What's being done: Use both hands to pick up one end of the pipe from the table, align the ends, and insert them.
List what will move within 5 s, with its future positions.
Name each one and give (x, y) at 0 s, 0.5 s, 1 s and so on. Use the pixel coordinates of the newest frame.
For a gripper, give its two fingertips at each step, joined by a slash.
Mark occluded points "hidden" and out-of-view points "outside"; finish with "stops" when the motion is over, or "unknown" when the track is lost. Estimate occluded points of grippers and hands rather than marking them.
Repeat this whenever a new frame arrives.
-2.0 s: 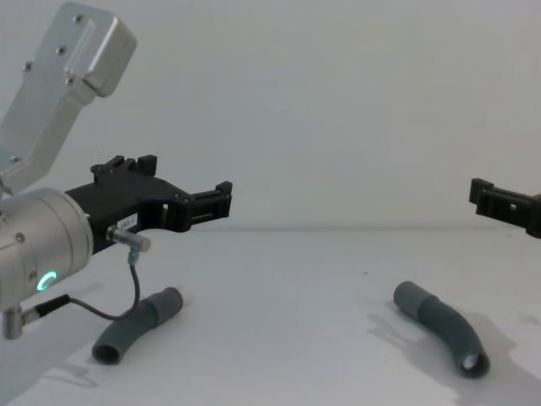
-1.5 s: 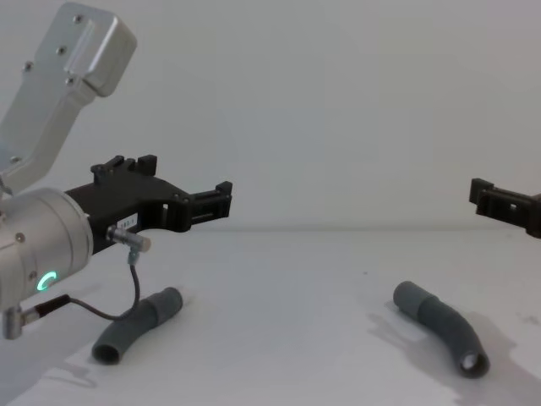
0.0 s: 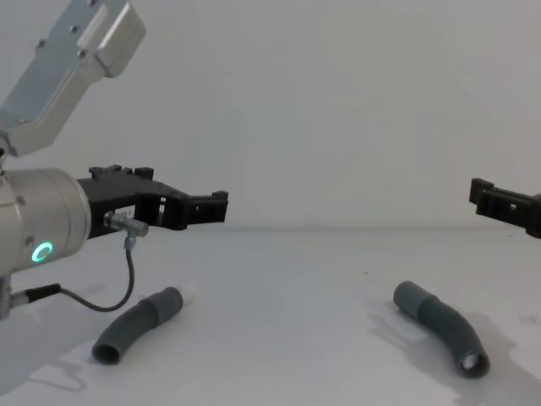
robot's left gripper: (151, 175)/(221, 201) (159, 208)/(223, 241) (156, 235)/(218, 271) (150, 246)/(216, 281) (130, 258)/(201, 289) (101, 262)/(176, 286) (94, 277)/(168, 294) (99, 286)/(171, 300) (105, 292)/(173, 309) (107, 293)/(173, 310) (119, 299)/(182, 317)

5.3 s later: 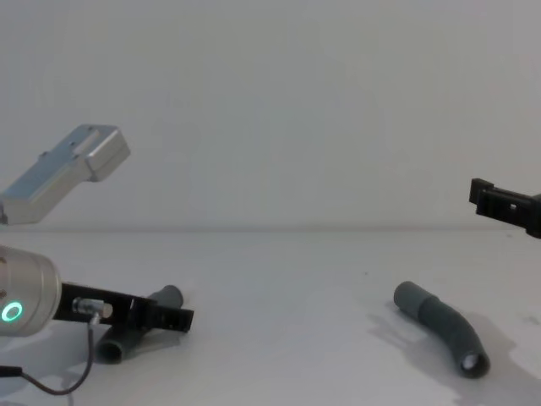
gray corrugated pipe with white connector: (143, 320) (146, 320) (151, 318) (157, 306) (171, 265) (185, 224) (192, 205) (191, 220) (190, 234) (190, 239) (191, 238)
robot's left gripper: (126, 302)/(186, 320) (142, 308)/(177, 318) (150, 311)/(171, 317) (161, 291)/(181, 297) (186, 228)/(204, 236) (204, 197)/(219, 207) (210, 198)/(219, 210) (211, 218)/(214, 231) (215, 231)/(216, 245) (218, 237)/(219, 251) (217, 236)/(219, 250)
robot's right gripper: (474, 186)/outside (474, 186)/outside (474, 186)/outside (474, 186)/outside (474, 186)/outside (469, 189)/outside (436, 226)/(511, 212) (424, 276)/(493, 255) (427, 297)/(492, 273) (420, 308)/(484, 284) (426, 305)/(465, 290)

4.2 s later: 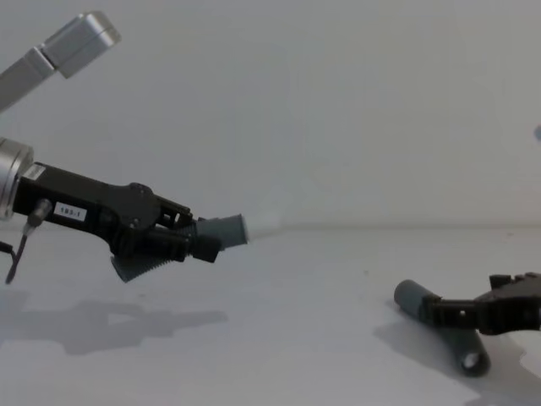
gray corrugated pipe with white connector: (189, 239) (190, 239) (191, 238) (183, 236) (174, 236) (171, 242) (171, 245) stops
robot's left gripper: (216, 234)/(217, 248) (217, 238)/(219, 252) (216, 232)/(219, 245) (208, 227)/(212, 240) (195, 227)/(200, 239) (193, 233)/(198, 245) (193, 237)/(198, 249) stops
robot's right gripper: (426, 304)/(490, 280) (420, 308)/(477, 286) (432, 303)/(459, 292) (447, 296)/(450, 296) (442, 299)/(451, 296) (426, 305)/(463, 291) (414, 310)/(476, 285) (414, 310)/(475, 285) (413, 314)/(474, 289) (415, 323)/(475, 298) (421, 328)/(467, 307)

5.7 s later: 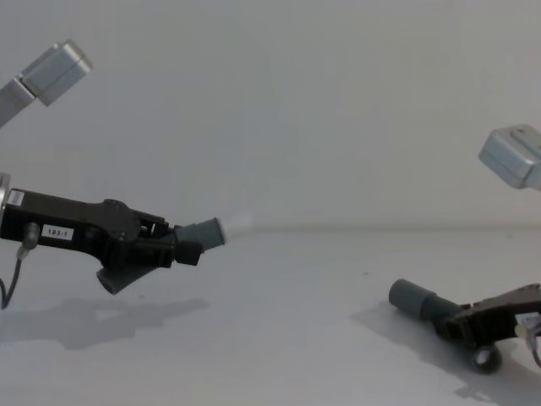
gray corrugated pipe with white connector: (171, 246) (171, 246) (171, 246) (172, 246) (177, 244) (183, 240) (185, 247) (186, 253) (192, 257) (203, 259) (208, 261)
gray corrugated pipe with socket: (448, 320) (448, 309) (444, 256) (436, 193) (430, 140) (431, 128) (424, 161) (417, 194) (409, 218) (399, 235) (398, 246)
robot's left gripper: (193, 239)/(198, 251) (193, 239)/(198, 251) (193, 239)/(198, 251) (193, 239)/(198, 251) (199, 236)/(204, 249) (210, 233)/(212, 246) (211, 238)/(212, 252) (210, 247)/(211, 261) (219, 253)/(219, 267) (230, 254)/(231, 268) (234, 256)/(234, 271)
robot's right gripper: (439, 324)/(453, 317) (438, 316)/(451, 310) (430, 254)/(442, 247) (422, 190)/(432, 182) (417, 139)/(425, 129) (422, 132)/(427, 117) (424, 166)/(428, 150) (413, 201)/(415, 183) (397, 231)/(398, 213) (386, 246)/(387, 228) (387, 252)/(388, 235)

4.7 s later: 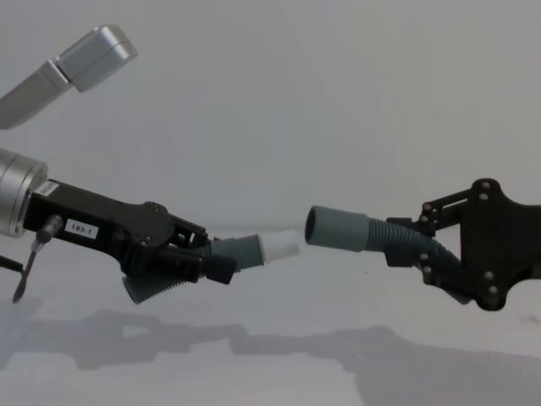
gray corrugated pipe with white connector: (207, 260) (208, 262) (208, 262) (214, 262) (221, 264) (227, 265) (231, 264) (238, 265) (243, 267) (246, 271) (249, 277)
gray corrugated pipe with socket: (396, 242) (399, 249) (401, 259) (400, 262) (399, 262) (401, 263) (407, 264) stops
robot's left gripper: (232, 255)/(233, 269) (234, 257)/(234, 271) (233, 258)/(233, 273) (239, 258)/(239, 273) (246, 260)/(246, 274) (251, 261)/(251, 276) (255, 261)/(255, 275) (261, 261)/(261, 276) (266, 263)/(266, 278) (270, 268)/(271, 282) (274, 275)/(274, 289)
robot's right gripper: (386, 249)/(387, 231) (389, 257)/(390, 239) (392, 267)/(392, 250) (390, 272)/(391, 255) (389, 271)/(390, 255) (390, 269)/(391, 253) (398, 272)/(398, 255) stops

